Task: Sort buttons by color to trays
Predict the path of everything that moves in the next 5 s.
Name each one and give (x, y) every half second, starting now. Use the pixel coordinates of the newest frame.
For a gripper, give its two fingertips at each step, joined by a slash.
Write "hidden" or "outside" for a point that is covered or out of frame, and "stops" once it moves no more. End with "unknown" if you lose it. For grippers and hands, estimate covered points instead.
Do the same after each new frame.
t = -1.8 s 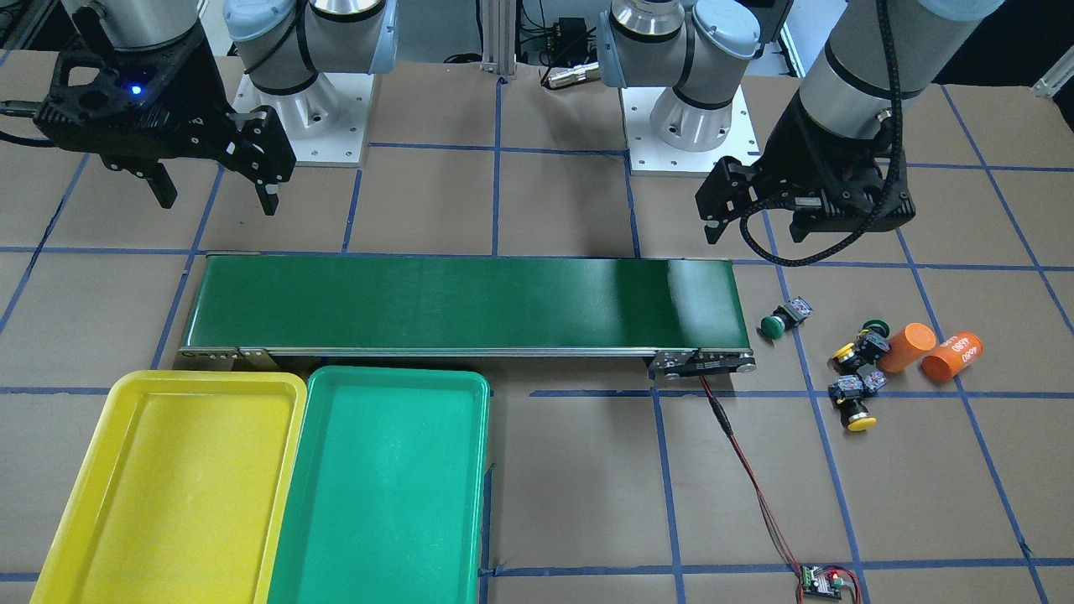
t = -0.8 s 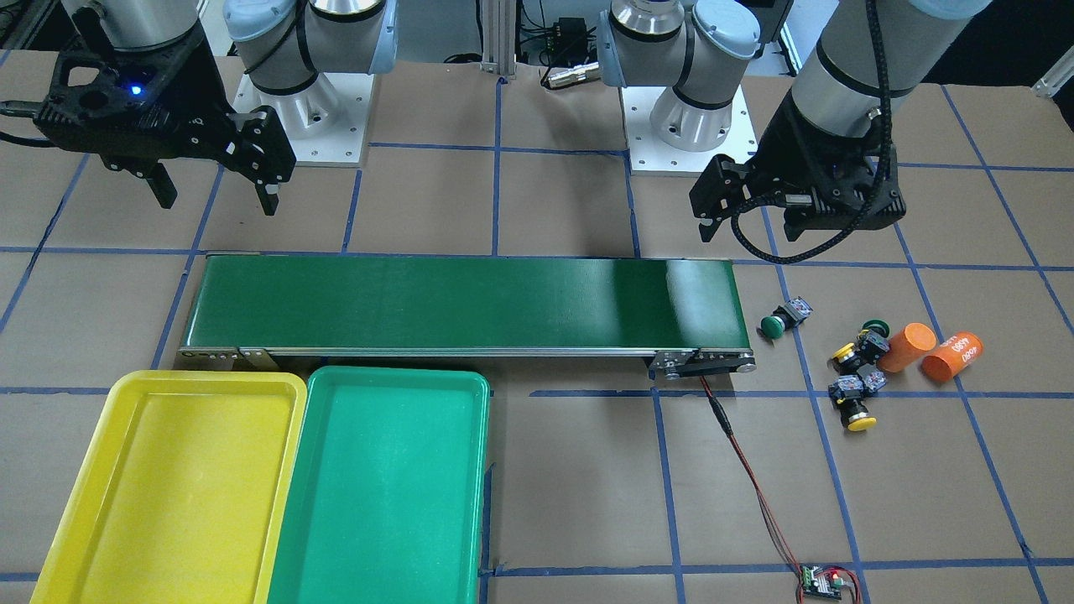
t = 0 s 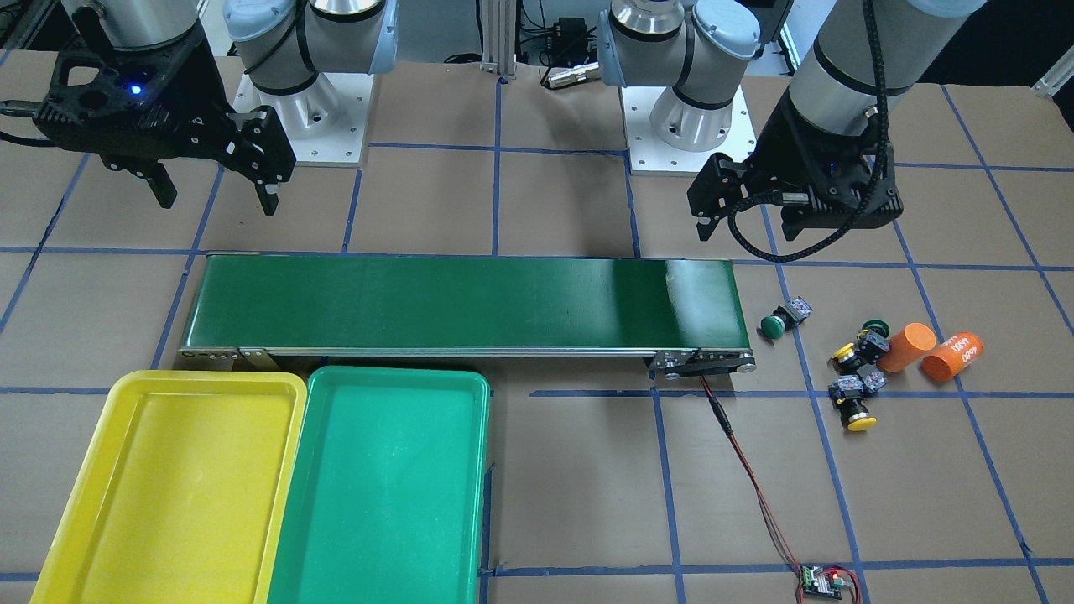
orange cylinder with white numbers: (951, 356) (951, 356) (951, 356) (951, 356) (951, 356) (951, 356) (951, 356) (950, 356) (968, 353) (956, 342) (896, 322)
robot's left gripper: (781, 234)/(704, 234) (787, 217)/(708, 215) (862, 251)/(794, 252) (969, 294)/(907, 290) (1019, 320)/(962, 299) (1023, 357)/(970, 321) (992, 375)/(945, 335) (964, 372)/(923, 335) (965, 365)/(940, 344) (990, 352)/(963, 326) (878, 342)/(859, 310)

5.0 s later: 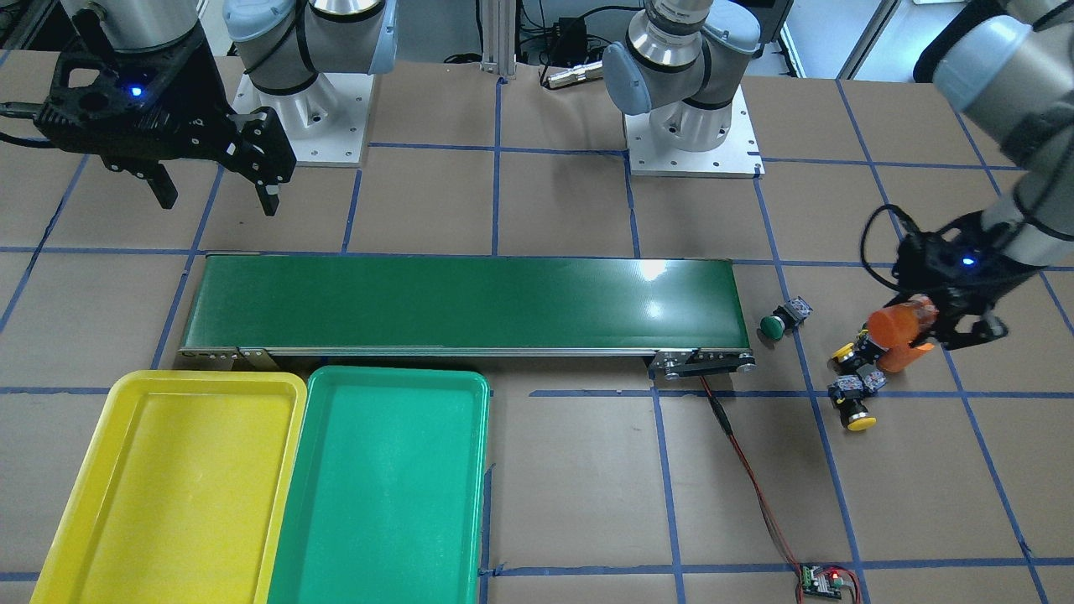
orange cylinder with white numbers: (899, 322) (823, 312) (746, 301) (669, 291) (653, 293) (639, 297) (625, 300) (611, 300) (596, 300) (582, 300) (566, 300)
robot's left gripper: (887, 342)/(867, 310) (727, 329)/(720, 300) (676, 314)/(673, 287) (669, 308)/(664, 281) (687, 318)/(668, 269) (768, 318)/(738, 266) (893, 308)/(849, 262) (924, 328)/(880, 284) (968, 356)/(920, 310) (947, 358)/(899, 317) (932, 358)/(885, 323)

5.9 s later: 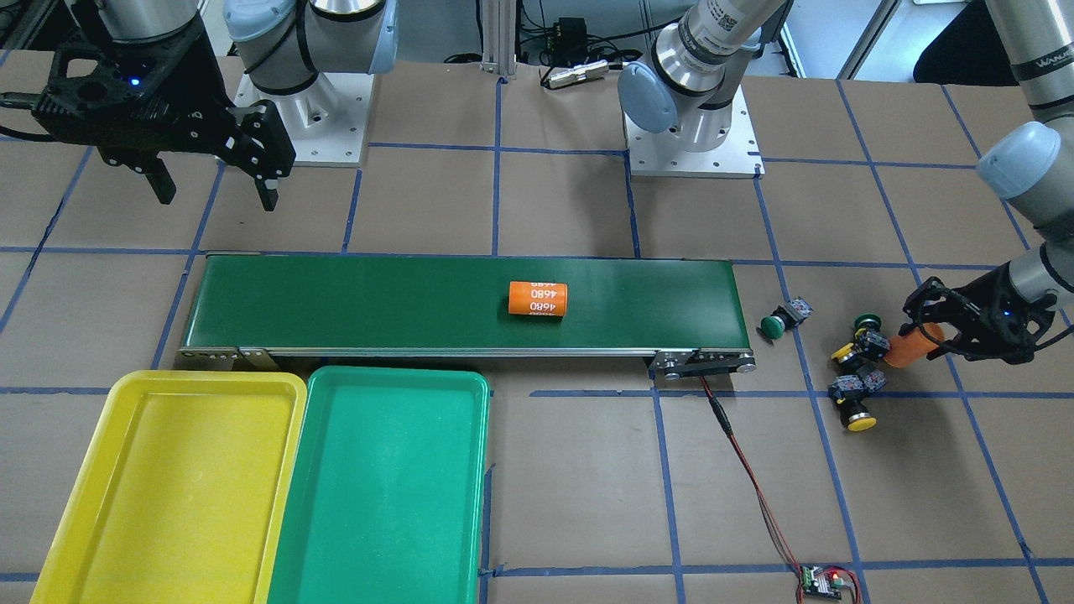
orange cylinder with white numbers: (537, 299) (525, 299) (513, 299) (498, 299) (480, 298) (460, 297) (446, 297) (431, 297) (416, 297) (403, 297) (389, 297)
plain orange cylinder: (915, 346) (867, 319) (820, 292) (750, 289) (682, 301) (658, 298) (648, 294) (638, 291) (628, 289) (617, 292) (605, 295)
green push button: (869, 336) (885, 342) (902, 349) stops
robot's left gripper: (922, 353)/(896, 332) (908, 321)/(882, 297) (804, 290)/(785, 256) (719, 307)/(704, 273) (685, 316)/(670, 284) (669, 306)/(655, 275) (658, 299)/(644, 269) (659, 300)/(637, 249) (684, 304)/(658, 248) (808, 319)/(767, 272) (916, 328)/(861, 305)

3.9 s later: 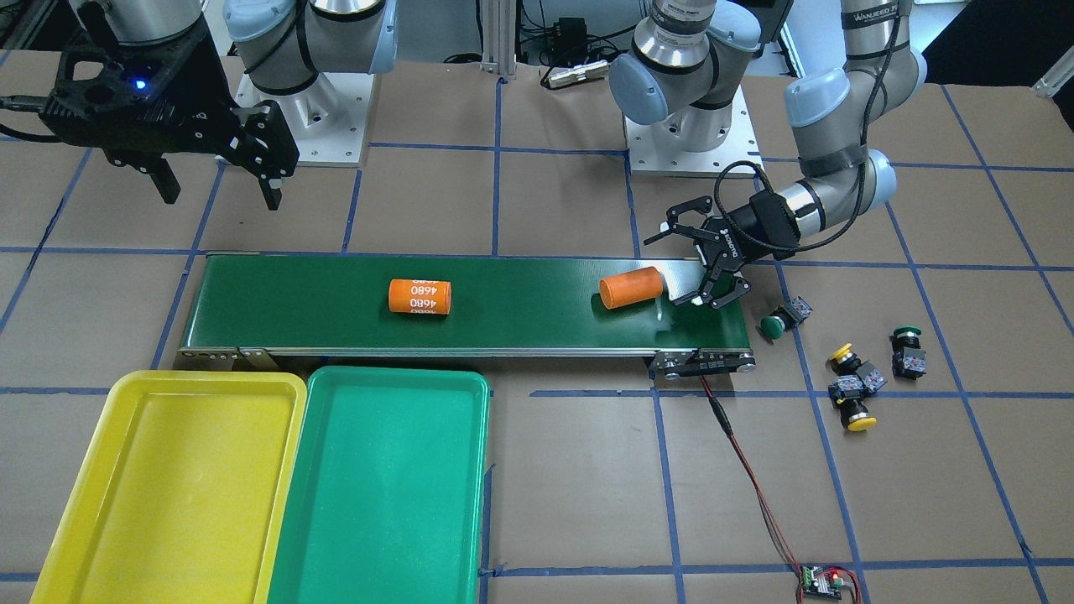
orange cylinder with white numbers: (420, 297) (406, 297) (393, 297) (377, 297) (360, 296) (344, 295) (330, 295) (315, 295) (300, 295) (286, 295) (270, 295)
plain orange cylinder: (631, 289) (619, 291) (608, 294) (594, 295) (578, 294) (562, 294) (549, 294) (535, 294) (520, 294) (506, 294) (492, 294)
green push button: (910, 352) (910, 352) (910, 352) (910, 352) (910, 352) (910, 352) (912, 352) (903, 350) (877, 343) (796, 320) (685, 291)
robot's left gripper: (670, 302)/(645, 246) (769, 313)/(733, 261) (897, 325)/(845, 296) (957, 352)/(898, 340) (967, 368)/(910, 359) (951, 360)/(899, 349) (939, 360)/(892, 348) (924, 366)/(897, 357) (924, 360)/(900, 348) (799, 350)/(780, 327) (683, 291)/(675, 267)
robot's right gripper: (272, 203)/(180, 197) (273, 203)/(181, 196) (273, 205)/(181, 199) (272, 208)/(181, 201) (272, 208)/(180, 202) (272, 209)/(180, 202) (272, 209)/(181, 203) (273, 207)/(181, 201) (295, 208)/(205, 206) (298, 204)/(208, 204) (295, 192)/(205, 190)

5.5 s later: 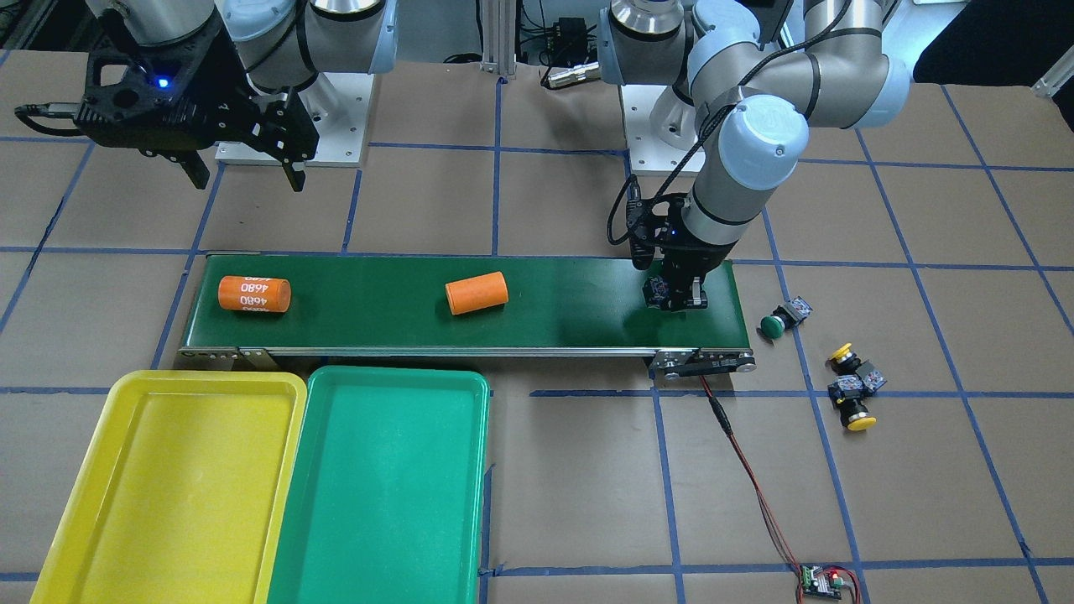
orange cylinder with white numbers: (253, 294) (239, 294) (225, 294) (210, 294) (196, 294) (168, 299) (119, 313) stops
plain orange cylinder: (477, 294) (463, 294) (449, 294) (435, 294) (423, 294) (408, 294) (387, 294) (372, 293) (356, 292) (342, 292) (327, 292)
green push button: (668, 292) (654, 292) (640, 292) (627, 292) (615, 292) (601, 292) (580, 292) (566, 292) (552, 292) (539, 292) (525, 292)
green push button: (785, 317) (785, 317) (785, 317) (785, 317) (785, 317) (785, 317) (785, 317) (785, 317) (785, 317) (772, 311) (759, 305)
robot's left gripper: (667, 305)/(663, 281) (650, 305)/(644, 281) (660, 310)/(650, 276) (770, 314)/(748, 282) (821, 310)/(801, 277) (805, 313)/(785, 273) (811, 324)/(786, 276) (799, 330)/(774, 284) (802, 336)/(774, 291) (799, 329)/(786, 309) (797, 323)/(786, 303)

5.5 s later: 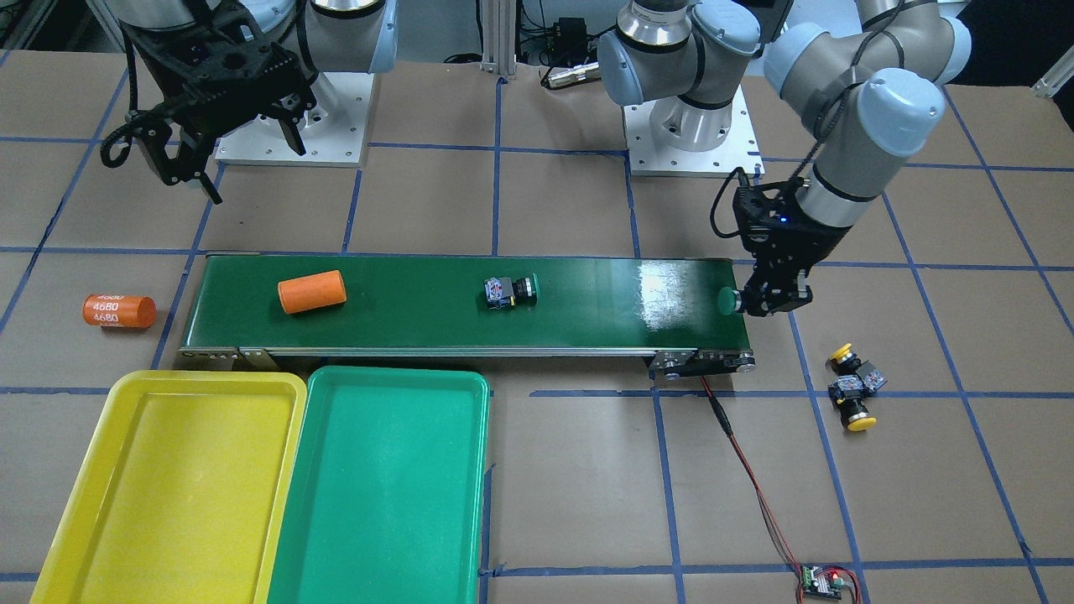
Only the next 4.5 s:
plain orange cylinder: (312, 292) (294, 292) (276, 292) (258, 292) (242, 292) (227, 291) (212, 290) (197, 289) (169, 317) (137, 353)
green push button: (510, 292) (493, 292) (476, 292) (460, 292) (445, 292) (430, 292) (416, 291) (402, 290) (385, 290) (366, 290)
green push button: (745, 299) (701, 297) (657, 296) (628, 295) (612, 295) (598, 295) (586, 295) (573, 295) (556, 295) (538, 295)
robot's left gripper: (734, 311)/(730, 290) (659, 299)/(661, 278) (655, 307)/(656, 278) (739, 327)/(721, 276) (880, 329)/(831, 288) (908, 374)/(852, 343) (873, 393)/(814, 386) (872, 382)/(821, 393) (879, 389)/(828, 402) (885, 401)/(833, 410)
robot's right gripper: (294, 147)/(224, 194) (295, 137)/(240, 191) (303, 132)/(261, 187) (307, 169)/(280, 224) (295, 215)/(279, 267) (289, 249)/(276, 299) (293, 256)/(281, 306) stops

